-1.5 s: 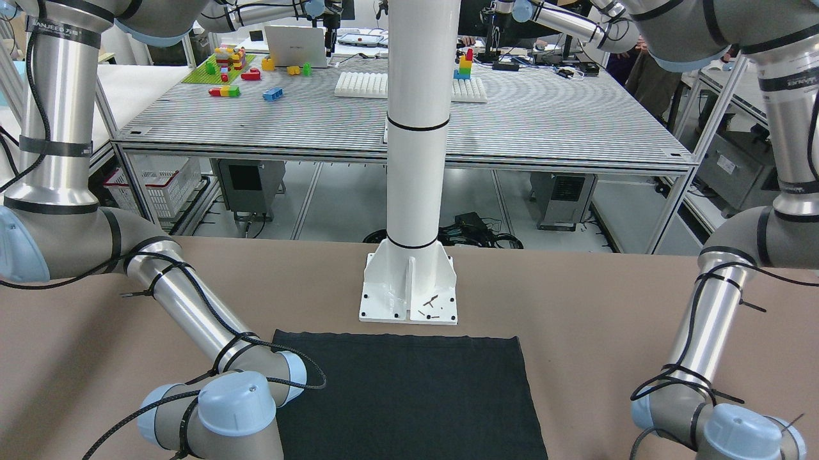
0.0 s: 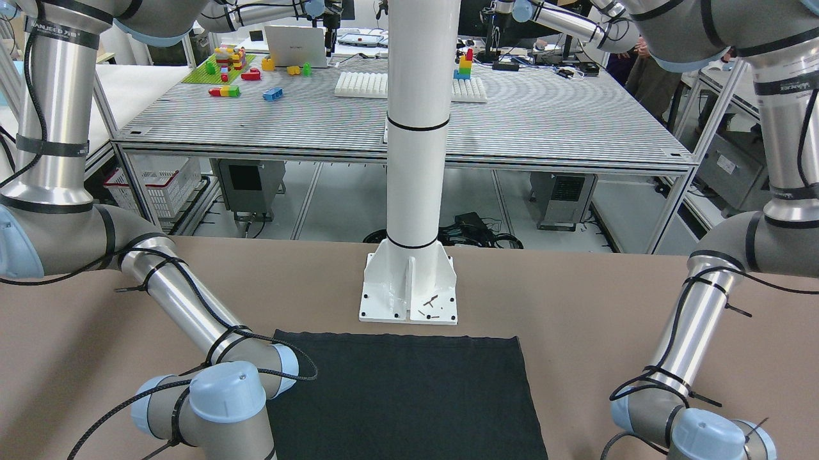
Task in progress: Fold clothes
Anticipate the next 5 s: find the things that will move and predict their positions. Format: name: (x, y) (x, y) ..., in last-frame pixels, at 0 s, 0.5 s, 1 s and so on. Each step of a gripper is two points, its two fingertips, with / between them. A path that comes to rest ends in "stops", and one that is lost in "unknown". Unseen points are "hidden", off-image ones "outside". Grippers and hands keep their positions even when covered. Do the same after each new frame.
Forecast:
left gripper: outside outside outside outside outside outside outside (243, 391)/(196, 401) (261, 366)/(220, 377) (287, 331)/(254, 344) (293, 330)/(262, 342)
right gripper: outside outside outside outside outside outside outside (529, 414)/(566, 428) (524, 404)/(562, 416) (518, 390)/(558, 399) (518, 389)/(558, 399)

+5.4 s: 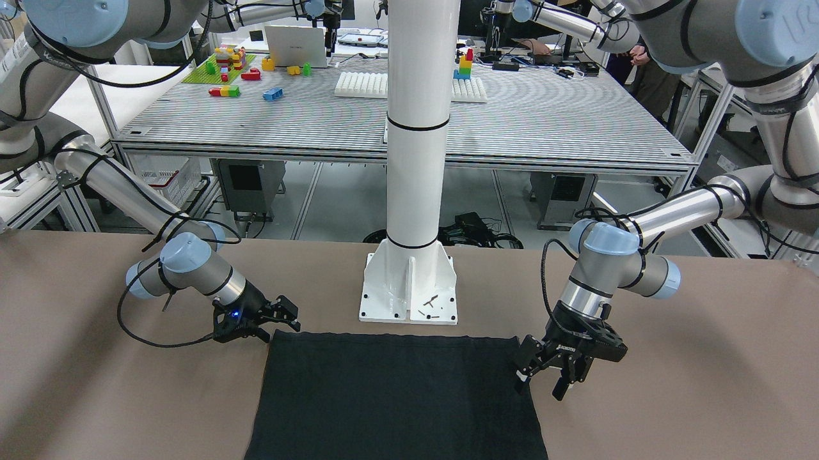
black T-shirt: (397, 404) (397, 404) (397, 404) (397, 404) (397, 404) (397, 404) (397, 404) (397, 403) (397, 401) (397, 399) (393, 386)
left gripper: (298, 328)/(269, 341) (296, 331)/(276, 340) (295, 333)/(283, 338) (293, 335)/(289, 337) (293, 335)/(289, 337) (293, 335)/(290, 337) (294, 335)/(290, 337) (295, 332)/(291, 335) (296, 325)/(292, 328) (297, 319)/(293, 321) (291, 292)/(288, 295)
right gripper: (518, 388)/(558, 399) (510, 379)/(549, 390) (502, 370)/(540, 381) (496, 360)/(532, 370) (498, 345)/(532, 355) (499, 336)/(531, 344) (500, 338)/(530, 346) (500, 336)/(524, 342) (500, 325)/(515, 330) (499, 315)/(507, 318) (500, 290)/(503, 293)

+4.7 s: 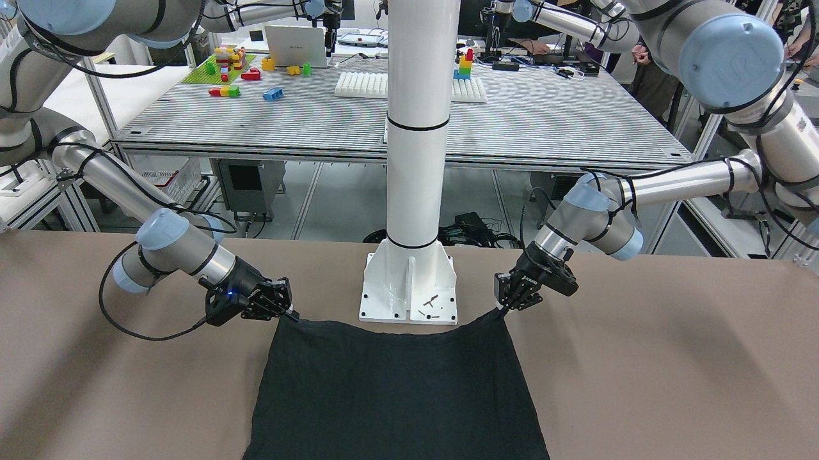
black T-shirt: (397, 399) (391, 376) (385, 358) (386, 372) (388, 404) (389, 415) (390, 426) (390, 433) (389, 436) stops
left gripper: (297, 316)/(293, 318) (287, 274)/(284, 277) (278, 243)/(276, 247) (279, 292)/(276, 297) (264, 338)/(260, 343) (260, 367)/(256, 372) (257, 396)/(252, 401) outside outside outside outside
right gripper: (499, 310)/(503, 313) (501, 275)/(504, 278) (503, 246)/(505, 250) (508, 273)/(510, 277) (525, 310)/(528, 314) (534, 354)/(539, 357) (544, 397)/(549, 401) outside outside outside outside

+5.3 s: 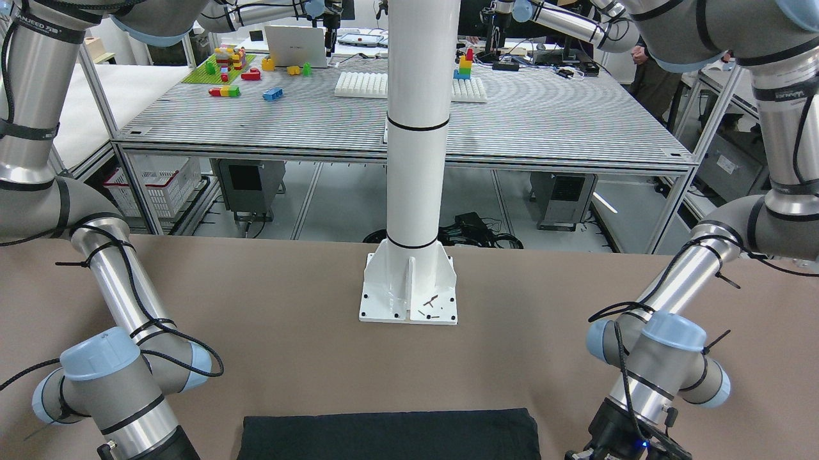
black T-shirt: (390, 441) (390, 441) (390, 441) (390, 441) (390, 441) (390, 441) (390, 441) (390, 440) (379, 423) (380, 415) (385, 410)
left gripper: outside outside outside (250, 431)/(215, 432) (259, 423)/(226, 426) (263, 420)/(241, 424) (265, 420)/(258, 423) (272, 405)/(268, 408) (312, 345)/(308, 349) (327, 332)/(316, 339) (333, 336)/(311, 347)

